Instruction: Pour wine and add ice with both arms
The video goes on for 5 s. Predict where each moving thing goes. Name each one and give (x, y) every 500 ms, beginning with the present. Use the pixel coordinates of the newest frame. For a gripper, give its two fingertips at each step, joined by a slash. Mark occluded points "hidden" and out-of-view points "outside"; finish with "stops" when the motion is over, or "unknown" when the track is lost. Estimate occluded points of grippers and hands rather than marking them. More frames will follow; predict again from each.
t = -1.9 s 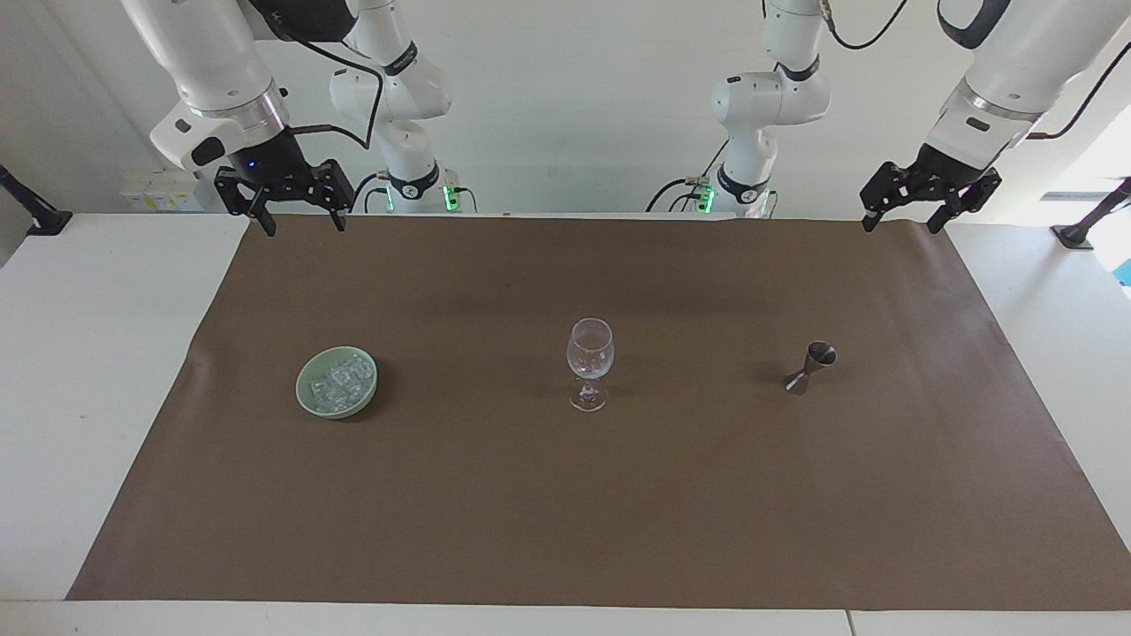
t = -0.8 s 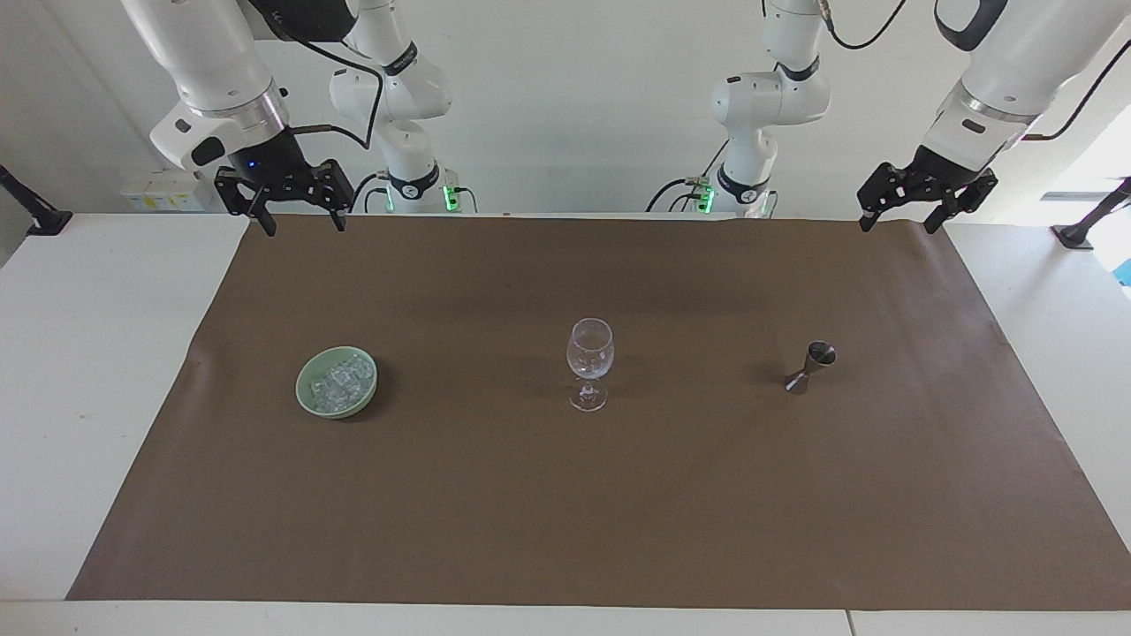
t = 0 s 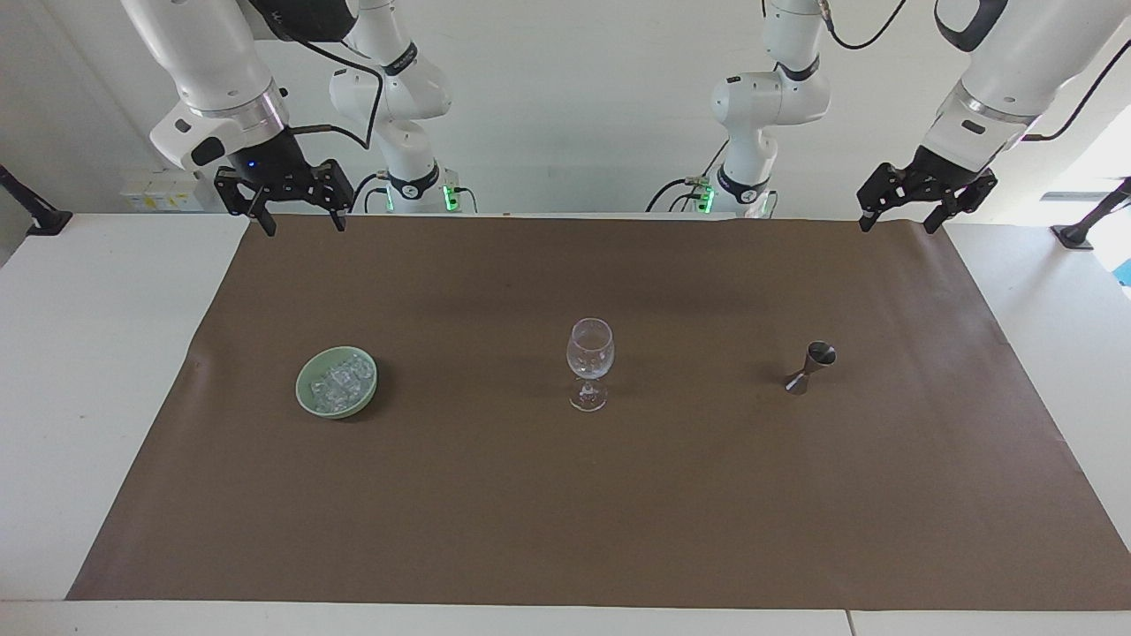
robot's left gripper: (868, 226)/(927, 227) (867, 229)/(924, 226) (861, 248)/(908, 238) (871, 273)/(891, 253) (879, 297)/(871, 266) (866, 318)/(840, 285) (864, 332)/(826, 301) (854, 348)/(814, 317) (836, 365)/(795, 335) (823, 374)/(782, 345) (828, 378)/(784, 351)

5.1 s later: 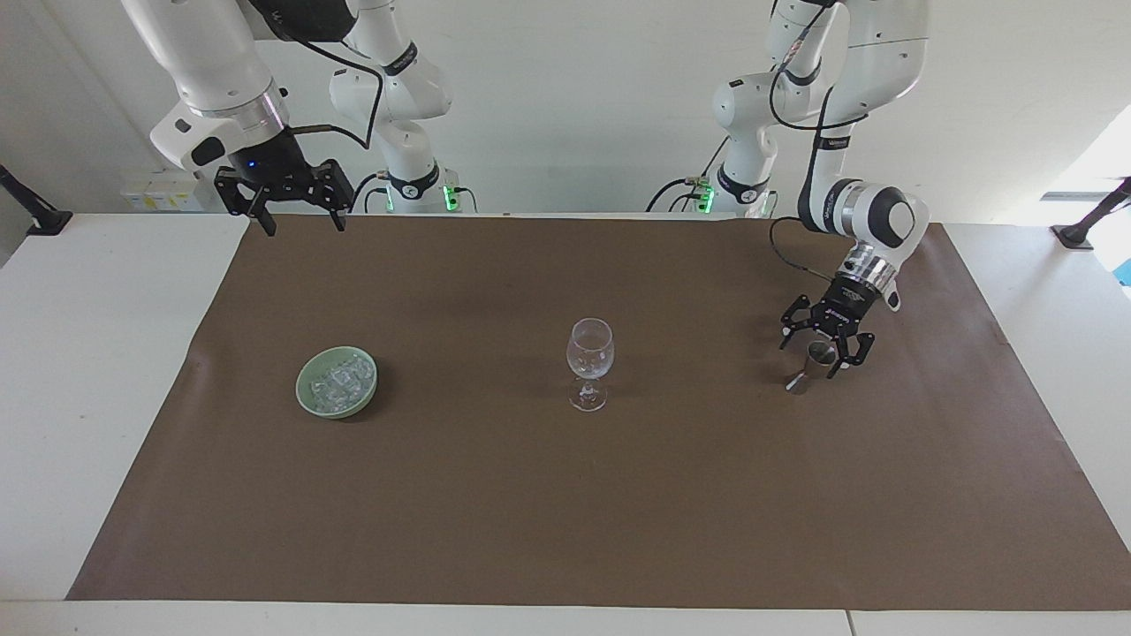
robot's left gripper: (830, 379)/(785, 352) (823, 384)/(780, 359) (814, 383)/(786, 367) (813, 383)/(790, 370) (812, 382)/(796, 373) (810, 381)/(797, 374) (814, 383)/(800, 376) (812, 384)/(801, 378) (813, 385)/(802, 379) (816, 389)/(805, 383) (802, 393)/(790, 387)

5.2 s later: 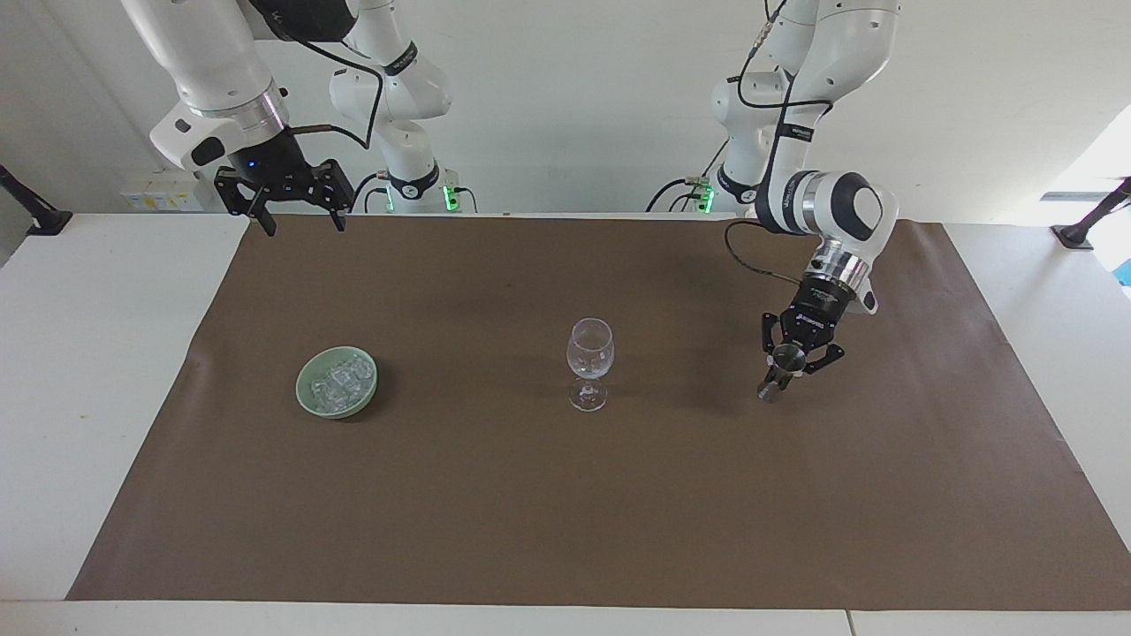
steel double-cone jigger: (781, 373) (725, 355) (674, 342) (644, 339) (634, 340) (626, 337) stops
robot's left gripper: (785, 390)/(773, 384) (732, 375)/(719, 369) (672, 358)/(660, 351) (650, 359)/(639, 353) (634, 357)/(624, 351) (629, 358)/(619, 352) stops

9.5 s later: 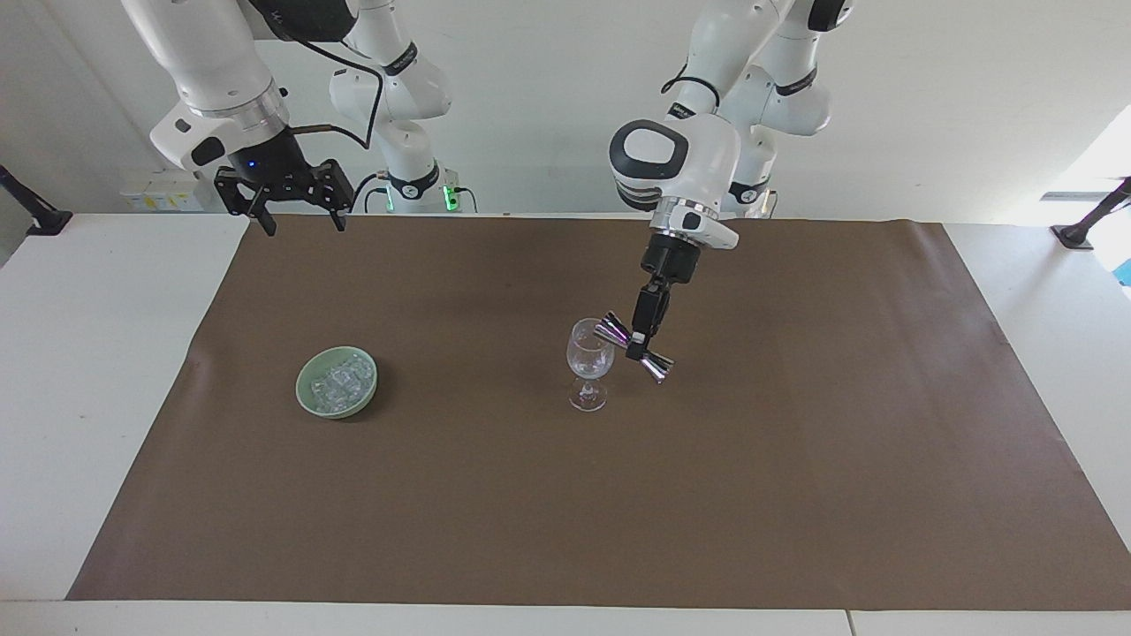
steel double-cone jigger: (633, 348) (631, 346) (629, 345) (628, 345) (633, 346) (648, 352) (661, 352) (700, 359) (743, 355) (777, 349) (804, 347)
robot's left gripper: (634, 361)/(636, 361) (633, 360)/(635, 360) (630, 358)/(632, 359) (629, 358)/(631, 359) (633, 359)/(634, 360) (650, 368)/(646, 366) (670, 371)/(659, 367) (713, 383)/(701, 378) (745, 372)/(733, 366) (782, 366)/(770, 360) (807, 364)/(795, 357)

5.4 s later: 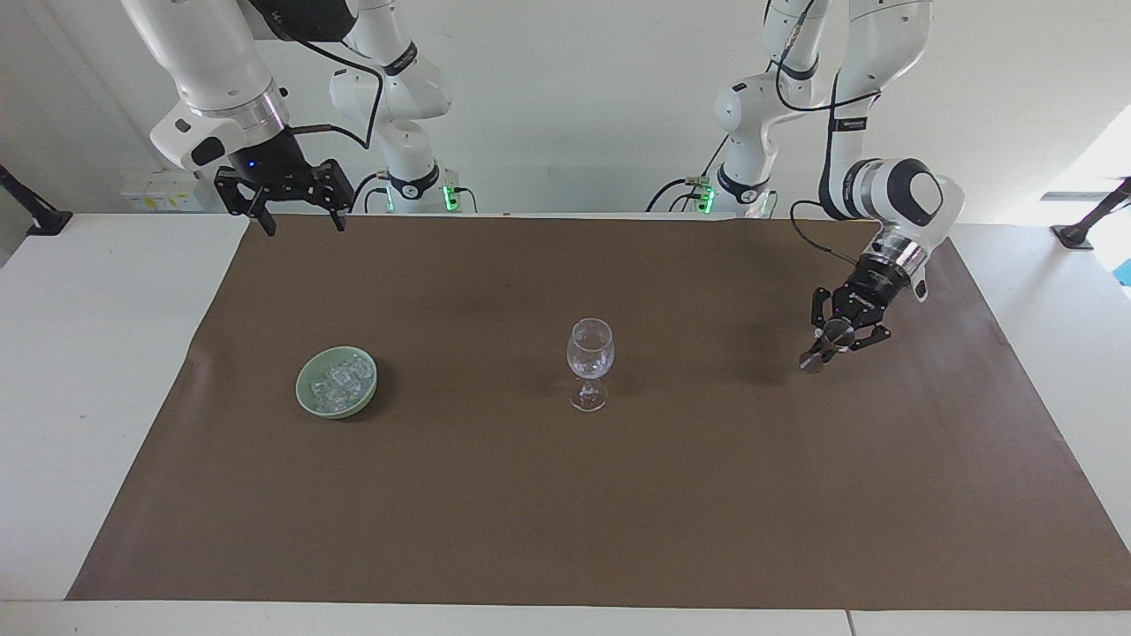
steel double-cone jigger: (827, 345) (824, 350) (821, 352) (824, 359) stops
robot's left gripper: (827, 362)/(816, 354) (823, 368)/(814, 360) (821, 367)/(811, 359) (823, 374)/(814, 366) (827, 382)/(817, 375) (825, 384)/(815, 376) (824, 384)/(814, 377) (828, 386)/(812, 374) (847, 391)/(805, 361) (864, 382)/(824, 350) (896, 367)/(863, 336)

